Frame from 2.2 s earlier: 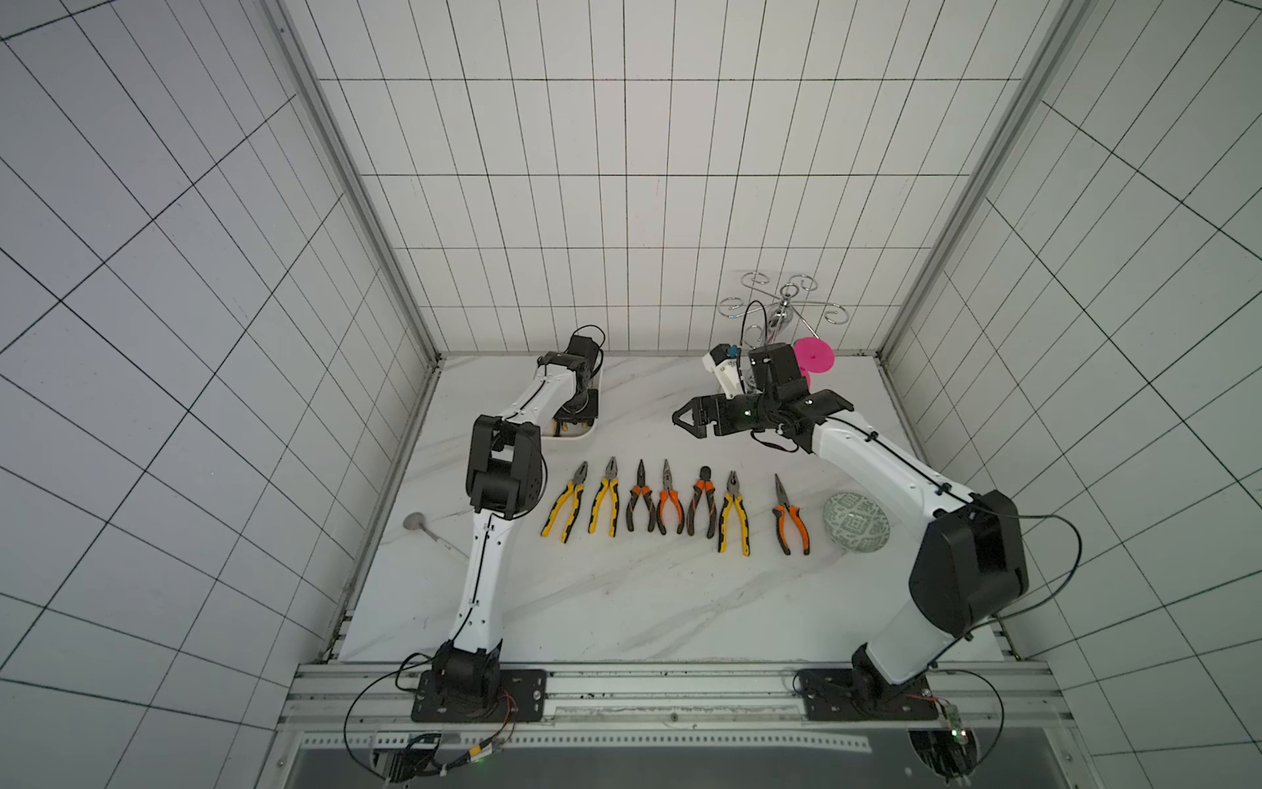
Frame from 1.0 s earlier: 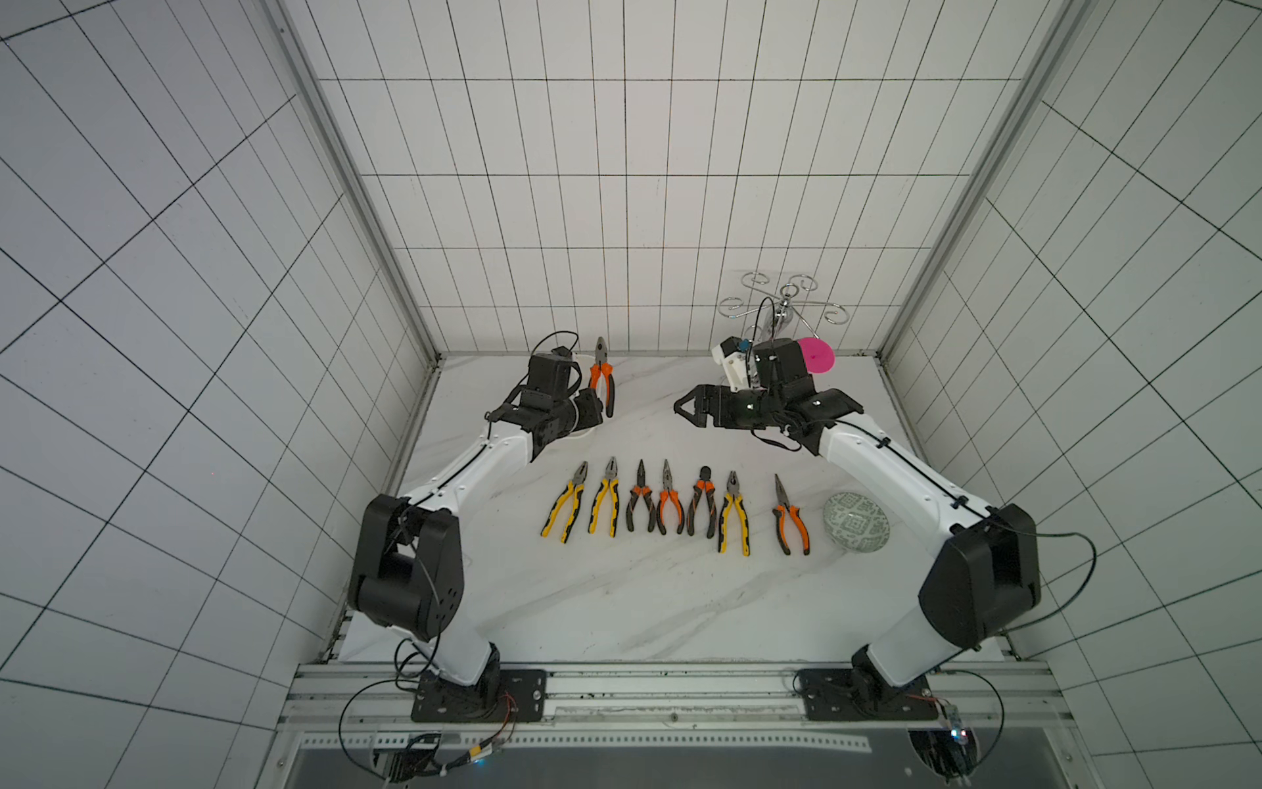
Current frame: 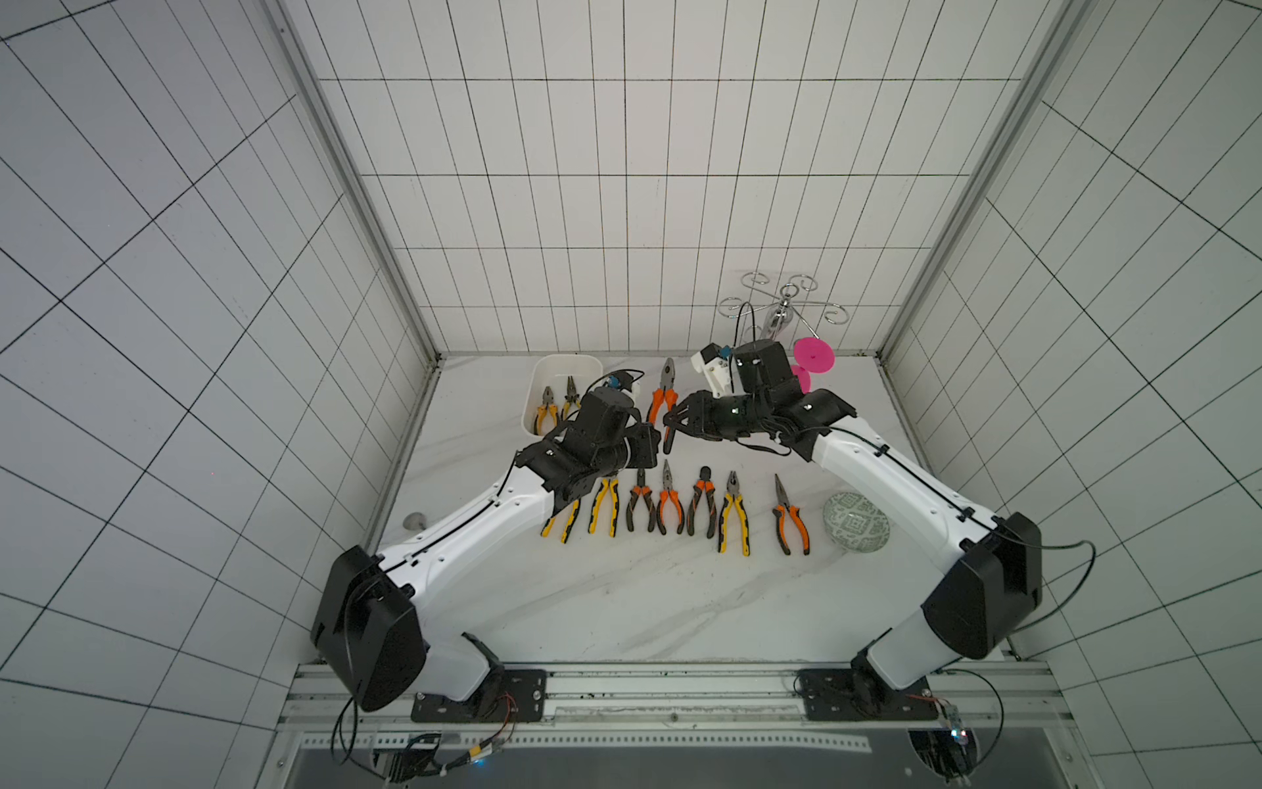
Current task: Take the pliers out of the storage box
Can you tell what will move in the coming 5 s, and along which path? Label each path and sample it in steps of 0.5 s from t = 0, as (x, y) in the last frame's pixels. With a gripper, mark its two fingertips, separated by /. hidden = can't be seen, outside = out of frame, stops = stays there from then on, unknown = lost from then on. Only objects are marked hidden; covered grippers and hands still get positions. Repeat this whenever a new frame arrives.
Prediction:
large orange and black pliers: (663, 404) (685, 432) (703, 522) (684, 571) (677, 585) stops
robot's left gripper: (656, 436)/(656, 436) (655, 444)/(685, 447) (616, 492)/(666, 504) (578, 509)/(632, 512) (576, 509)/(630, 512) (563, 502)/(618, 499) (525, 448)/(575, 434) (547, 416)/(573, 412) (565, 406)/(578, 406) stops
robot's right gripper: (666, 418)/(675, 421) (692, 446)/(697, 447) (719, 540)/(724, 540) (695, 582)/(700, 583) (688, 601)/(700, 604) (697, 584)/(734, 584) (696, 527)/(733, 516) (670, 489)/(704, 467) (683, 489)/(715, 464) (693, 488)/(726, 465) (694, 486)/(728, 464)

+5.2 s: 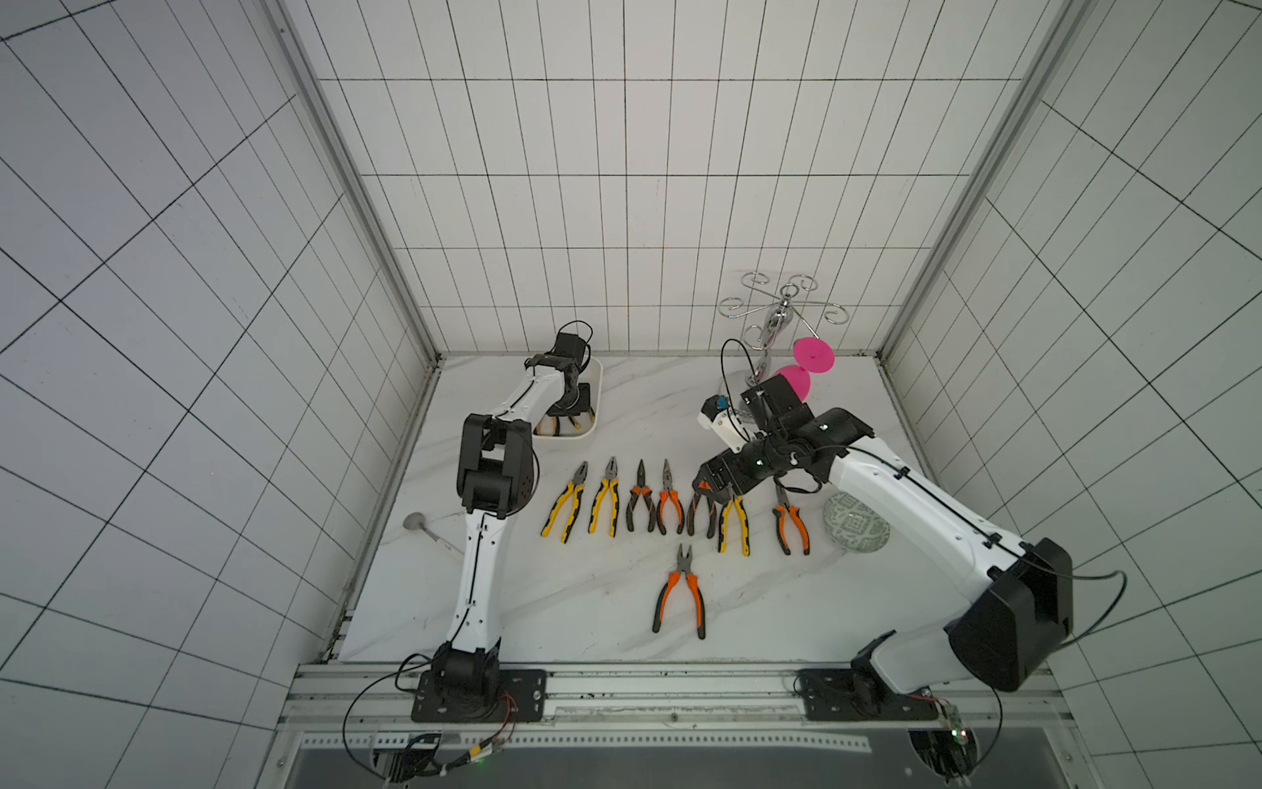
yellow and black needle-nose pliers: (574, 406) (573, 402) (578, 413) (591, 464) (608, 540) (619, 570) (623, 584) stops
robot's left gripper: (573, 410)/(573, 410) (571, 389)/(571, 389) (567, 407)/(567, 407) (586, 478)/(586, 478) (599, 549)/(599, 549) (611, 585)/(611, 585) (599, 583)/(631, 596) (574, 512)/(625, 524) (542, 444)/(581, 442) (558, 403)/(574, 401) (556, 409)/(569, 409)
robot's right gripper: (695, 487)/(728, 466) (693, 469)/(727, 448) (687, 454)/(720, 433) (689, 491)/(719, 459) (695, 548)/(719, 505) (695, 560)/(719, 515) (694, 559)/(719, 514) (679, 543)/(707, 504) (664, 515)/(693, 481) (661, 478)/(687, 446) (668, 463)/(694, 434)

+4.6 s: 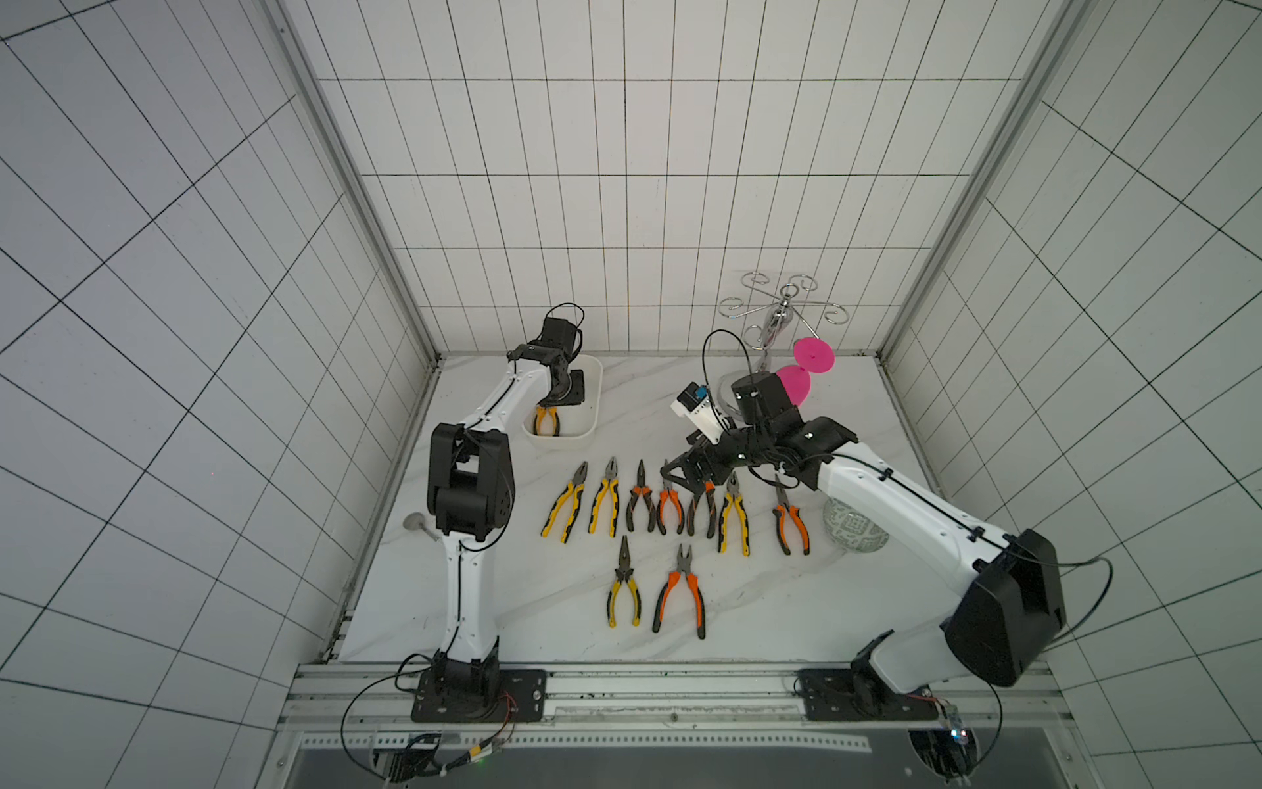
amber and black combination pliers: (546, 412) (547, 412) (548, 412) (546, 412) (548, 396) (564, 422) (561, 503) (567, 542) (576, 570) stops
robot's left gripper: (559, 398)/(573, 397) (554, 413)/(567, 412) (560, 424)/(561, 424) (559, 425)/(560, 425) (561, 400)/(562, 400) (576, 424)/(577, 424) (576, 507)/(576, 507) (579, 563)/(580, 563) (588, 582)/(588, 582) (571, 575)/(615, 575) (550, 498)/(604, 499)
robot's right gripper: (663, 472)/(689, 441) (667, 462)/(693, 433) (666, 464)/(691, 434) (666, 456)/(691, 428) (669, 441)/(695, 412) (675, 466)/(702, 434) (681, 524)/(706, 481) (674, 570)/(699, 521) (671, 565)/(700, 518) (691, 536)/(730, 495) (768, 473)/(824, 462)

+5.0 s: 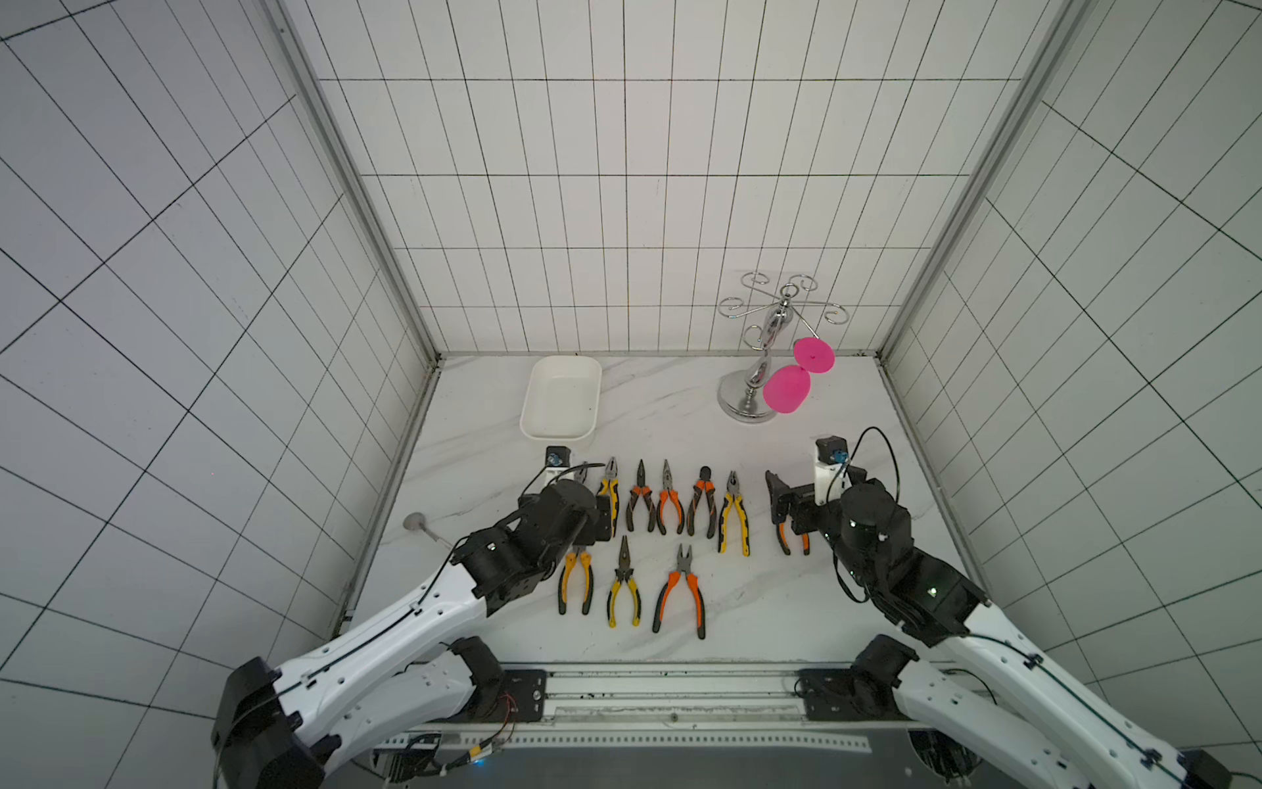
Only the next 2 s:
robot's left gripper: (550, 498)/(604, 499) (479, 451)/(530, 441) stops
robot's right gripper: (768, 473)/(824, 462) (820, 436)/(877, 442) (842, 452)/(892, 466) (826, 452)/(874, 461) (825, 452)/(873, 461)

